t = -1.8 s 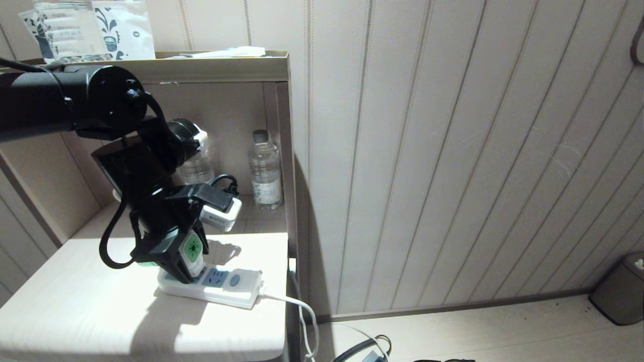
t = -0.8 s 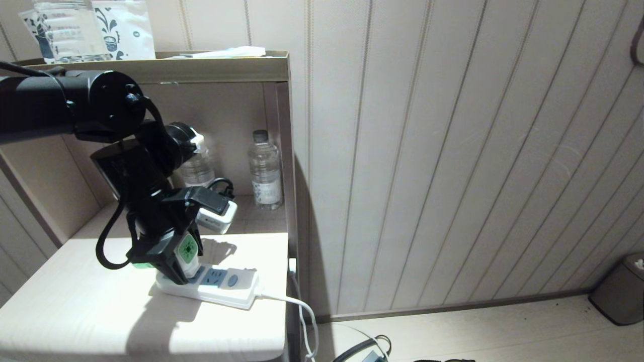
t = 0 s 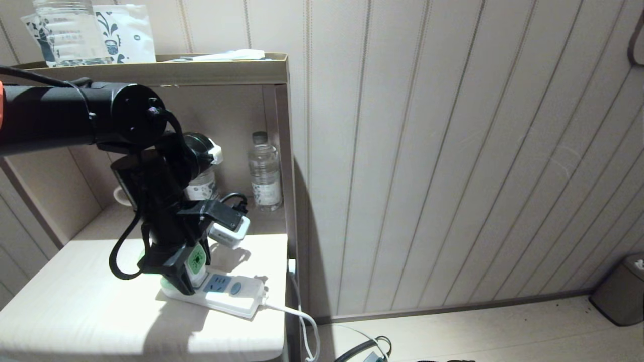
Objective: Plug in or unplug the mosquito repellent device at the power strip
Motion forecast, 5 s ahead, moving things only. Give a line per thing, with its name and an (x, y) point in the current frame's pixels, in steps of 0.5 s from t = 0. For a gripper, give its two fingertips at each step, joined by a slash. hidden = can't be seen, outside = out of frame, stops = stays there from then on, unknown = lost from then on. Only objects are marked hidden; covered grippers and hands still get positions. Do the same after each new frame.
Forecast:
robot's left gripper: (206, 276)/(189, 303) (210, 279)/(194, 305) (214, 265)/(198, 297) (219, 249)/(199, 291) (212, 242)/(188, 289) (206, 231)/(179, 283) (193, 210)/(166, 269) (148, 178)/(130, 242) (60, 200)/(63, 207) (28, 279)/(29, 280) (14, 305)/(16, 305)

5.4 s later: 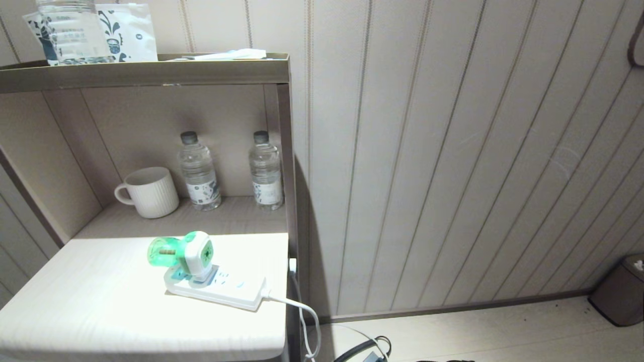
robot's left gripper: outside outside outside outside outside outside outside outside outside (70, 237)/(70, 240) (170, 197)/(170, 199)

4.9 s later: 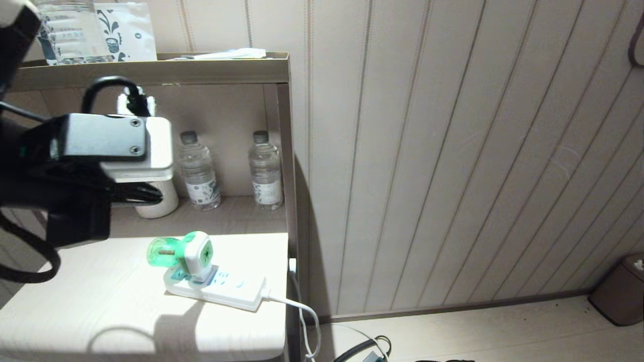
robot's left gripper: (161, 198)/(161, 200) (195, 217)/(195, 219) (179, 216)/(175, 224) (189, 211)/(167, 253) (199, 219)/(167, 272) (212, 220)/(182, 272) (218, 226)/(187, 277) (217, 229)/(189, 276) (211, 238)/(194, 267) (209, 242)/(192, 270) (207, 247)/(190, 275)

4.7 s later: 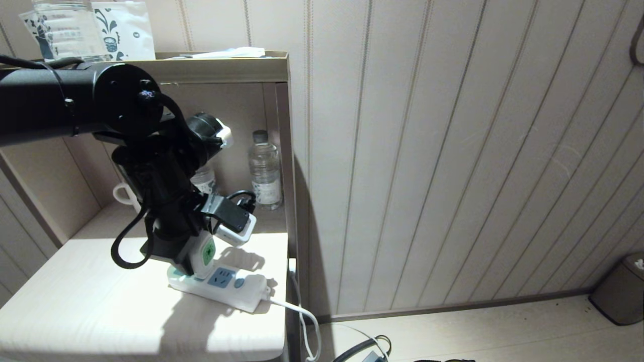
white power strip: (216, 286) (216, 286) (218, 284) (220, 282) (224, 278) (225, 278) (225, 278) (224, 279) (222, 279) (225, 276) (227, 273)
robot's left gripper: (208, 245)/(190, 274) (207, 246)/(189, 274) (206, 247)/(189, 274) (210, 245)/(193, 272) (220, 242)/(205, 269) (223, 245)/(208, 271) (220, 252)/(204, 279) (214, 263)/(197, 291) (213, 264)/(196, 293) (220, 254)/(204, 282) (220, 248)/(205, 276)
robot's right gripper: outside outside outside outside (427, 213)/(428, 213) (298, 233)/(299, 232) (273, 253)/(274, 252) (258, 251)/(259, 250) (259, 269)/(260, 268) (261, 260)/(262, 259) (258, 274)/(259, 273)

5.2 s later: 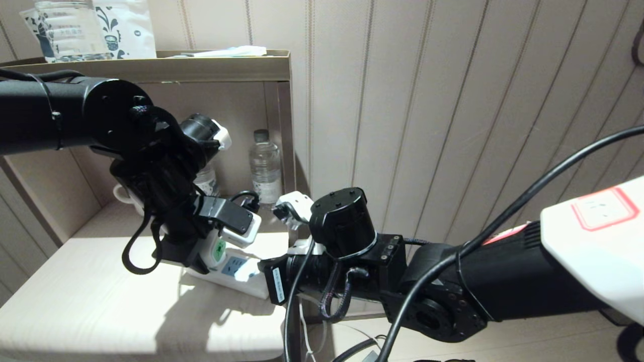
green and white mosquito repellent device: (195, 247) (197, 245) (202, 237) (205, 229) (202, 227) (199, 228) (197, 225) (196, 222) (196, 218) (193, 209) (191, 209)
white power strip: (228, 271) (230, 271) (235, 264) (236, 259) (233, 255) (230, 254) (229, 253) (228, 252) (228, 249) (226, 241) (223, 238)
robot's left gripper: (222, 247)/(207, 275) (221, 245)/(207, 272) (226, 235)/(213, 262) (229, 223)/(217, 249) (225, 221)/(213, 247) (225, 220)/(214, 245) (224, 215)/(214, 241) (223, 212)/(212, 237) (223, 206)/(213, 232) (222, 200)/(213, 226) (219, 203)/(209, 229)
robot's right gripper: (258, 273)/(260, 272) (262, 277)/(263, 276) (268, 289)/(270, 288) (269, 290)/(271, 289) (268, 289)/(270, 289) (266, 293)/(268, 293) (266, 300)/(267, 300) (263, 308)/(265, 308) (264, 314)/(265, 313) (264, 326)/(266, 325) (263, 322)/(265, 322)

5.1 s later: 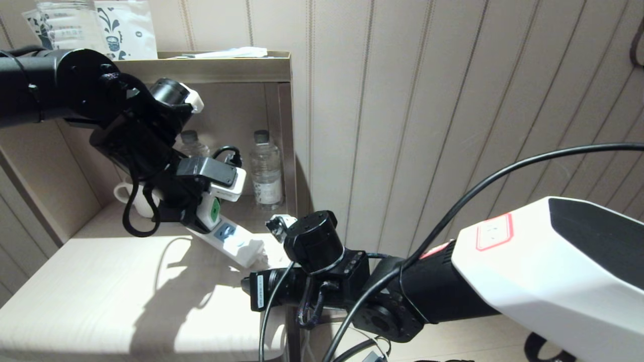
green and white mosquito repellent device: (190, 209) (194, 213) (191, 224) (190, 226) (189, 227) (188, 228) (186, 227) (184, 219) (177, 212) (169, 205) (159, 203)
white power strip: (222, 238) (224, 244) (220, 252) (219, 253) (218, 255) (217, 256) (216, 255) (219, 252) (225, 254) (230, 256) (232, 257)
robot's left gripper: (219, 203)/(209, 229) (220, 209)/(211, 235) (218, 217)/(209, 243) (217, 218)/(207, 244) (215, 221)/(205, 247) (215, 222)/(205, 247) (213, 223)/(203, 249) (214, 212)/(204, 238) (211, 209)/(202, 236) (195, 198)/(188, 226) (180, 195)/(180, 219)
robot's right gripper: (263, 321)/(264, 320) (260, 286)/(261, 286) (251, 261)/(253, 261) (243, 268)/(245, 267) (240, 264)/(241, 264) (240, 267)/(242, 267) (247, 282)/(249, 281) (251, 291)/(252, 291) (252, 296)/(253, 296) (249, 273)/(251, 273) (247, 258)/(249, 258)

